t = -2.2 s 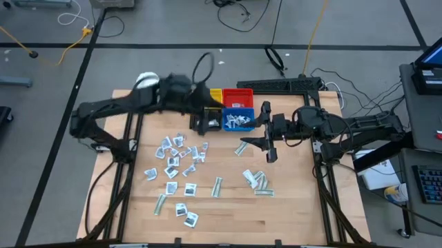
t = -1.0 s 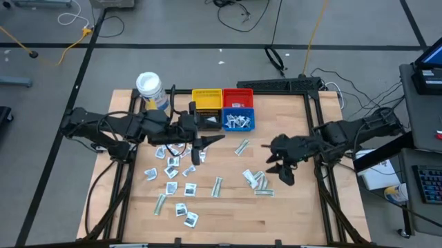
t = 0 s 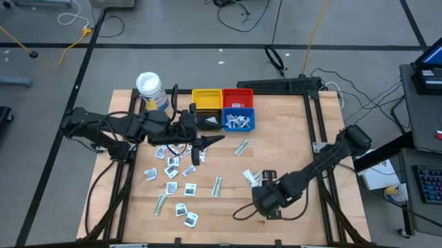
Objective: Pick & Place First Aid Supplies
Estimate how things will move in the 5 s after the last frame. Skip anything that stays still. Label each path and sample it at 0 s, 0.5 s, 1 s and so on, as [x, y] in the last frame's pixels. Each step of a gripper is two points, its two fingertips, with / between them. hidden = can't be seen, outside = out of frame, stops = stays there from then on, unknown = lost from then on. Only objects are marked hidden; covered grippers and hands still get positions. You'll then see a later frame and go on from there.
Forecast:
green-striped wrapped bandage: hidden hidden hidden hidden hidden [253, 131] [242, 131] [223, 130] [214, 131] [215, 128] [202, 124]
robot's left gripper: [224, 126]/[226, 136] [224, 131]/[225, 140] [224, 131]/[225, 140] [224, 133]/[225, 142] [224, 132]/[225, 142] [224, 132]/[225, 142] [226, 129]/[226, 139] [226, 129]/[226, 138] [226, 138]/[226, 139] [223, 131]/[223, 131] [200, 127]/[200, 127]
robot's right gripper: [265, 201]/[264, 192] [260, 198]/[259, 189] [260, 197]/[259, 188] [258, 193]/[258, 192] [257, 181]/[257, 181] [251, 139]/[251, 139] [244, 129]/[244, 129] [223, 129]/[223, 129] [213, 131]/[213, 131] [229, 129]/[230, 118] [239, 126]/[240, 110]

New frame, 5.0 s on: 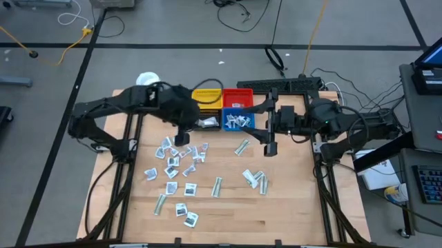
green-striped wrapped bandage: [202, 124] [196, 135] [201, 129] [205, 123] stops
robot's left gripper: [200, 127]/[200, 127] [187, 137]/[187, 137] [194, 117]/[194, 117] [197, 112]/[197, 112] [203, 121]/[203, 121] [204, 113]/[205, 121] [225, 95]/[227, 102] [230, 107]/[232, 117] [230, 113]/[232, 125] stops
robot's right gripper: [239, 126]/[240, 110] [239, 126]/[240, 110] [239, 125]/[241, 109] [239, 125]/[241, 108] [239, 125]/[241, 108] [239, 125]/[241, 108] [237, 129]/[239, 113] [237, 132]/[238, 117] [239, 137]/[240, 123] [258, 172]/[254, 161] [274, 172]/[266, 162]

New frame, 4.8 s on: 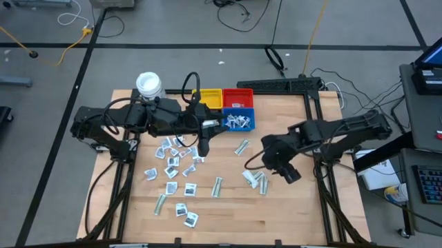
green-striped wrapped bandage: [263, 185] [263, 185] hidden hidden hidden [255, 172] [252, 138] [241, 127] [230, 126] [226, 126] [219, 130]
robot's left gripper: [228, 116]/[231, 126] [229, 117]/[231, 128] [229, 117]/[231, 128] [229, 117]/[231, 128] [229, 117]/[231, 128] [229, 117]/[231, 127] [230, 115]/[232, 126] [231, 116]/[233, 127] [232, 125]/[232, 136] [232, 128]/[232, 131] [232, 130]/[232, 130]
robot's right gripper: [272, 174]/[266, 163] [270, 180]/[262, 173] [271, 187]/[262, 181] [266, 192]/[258, 185] [265, 192]/[263, 191] [252, 181]/[252, 181] [248, 137]/[248, 137] [243, 122]/[243, 122] [227, 127]/[227, 127] [224, 129]/[224, 129] [229, 130]/[228, 123]

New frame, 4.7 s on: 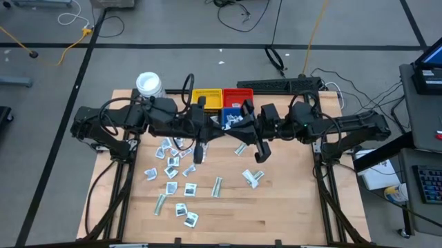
green-striped wrapped bandage: [225, 127] [215, 133] [207, 136] [205, 127] [203, 121] [204, 123] [206, 121] stops
robot's left gripper: [232, 131]/[232, 132] [228, 132]/[228, 132] [201, 137]/[201, 137] [199, 114]/[199, 114] [197, 107]/[197, 107] [205, 118]/[205, 118] [201, 111]/[202, 116] [216, 91]/[219, 99] [222, 96]/[223, 106] [226, 115]/[227, 127] [225, 119]/[226, 131]
robot's right gripper: [224, 129]/[224, 129] [240, 131]/[238, 119] [256, 128]/[253, 112] [256, 127]/[253, 112] [256, 127]/[254, 112] [254, 129]/[252, 114] [253, 130]/[251, 115] [253, 130]/[251, 115] [251, 128]/[250, 114] [246, 133]/[246, 122] [260, 159]/[258, 150]

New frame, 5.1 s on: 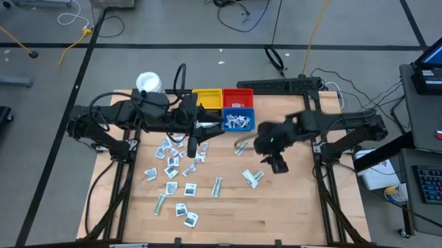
green-striped wrapped bandage: [256, 178] [256, 178] [256, 178] [253, 167] [249, 153] [238, 135] [236, 125] [227, 121] [223, 120] [217, 121] [208, 123]
white wrapped bandage: [250, 179] [250, 179] [251, 181] [257, 176] [264, 169] [267, 167] stops
robot's left gripper: [225, 119]/[226, 131] [225, 119]/[226, 131] [225, 121]/[225, 133] [225, 122]/[225, 133] [225, 118]/[226, 130] [226, 113]/[227, 125] [227, 116]/[227, 128] [232, 121]/[232, 133] [233, 125]/[233, 128] [233, 128]/[233, 129] [219, 139]/[219, 139]
robot's right gripper: [261, 162]/[258, 152] [260, 176]/[257, 168] [261, 179]/[257, 173] [264, 168]/[264, 168] [258, 146]/[258, 146] [238, 136]/[238, 136] [235, 128]/[235, 128] [221, 127]/[221, 127] [222, 127]/[222, 127] [224, 149]/[222, 138] [230, 167]/[226, 154]

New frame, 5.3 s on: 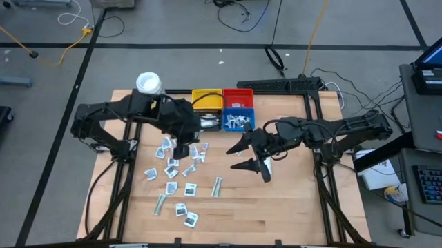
robot's left gripper: [199, 141]/[199, 141] [194, 117]/[194, 117] [192, 106]/[192, 106] [203, 117]/[203, 117] [205, 119]/[204, 122] [210, 106]/[212, 114] [220, 102]/[222, 112] [215, 130]/[215, 144] [213, 131]/[214, 143] [214, 134]/[214, 146] [214, 136]/[214, 149]
robot's right gripper: [230, 167]/[226, 153] [232, 164]/[228, 150] [232, 163]/[228, 149] [232, 163]/[228, 149] [232, 163]/[228, 149] [232, 163]/[228, 149] [235, 161]/[231, 147] [234, 157]/[231, 144] [255, 136]/[262, 131] [274, 144]/[284, 142] [268, 156]/[277, 156]

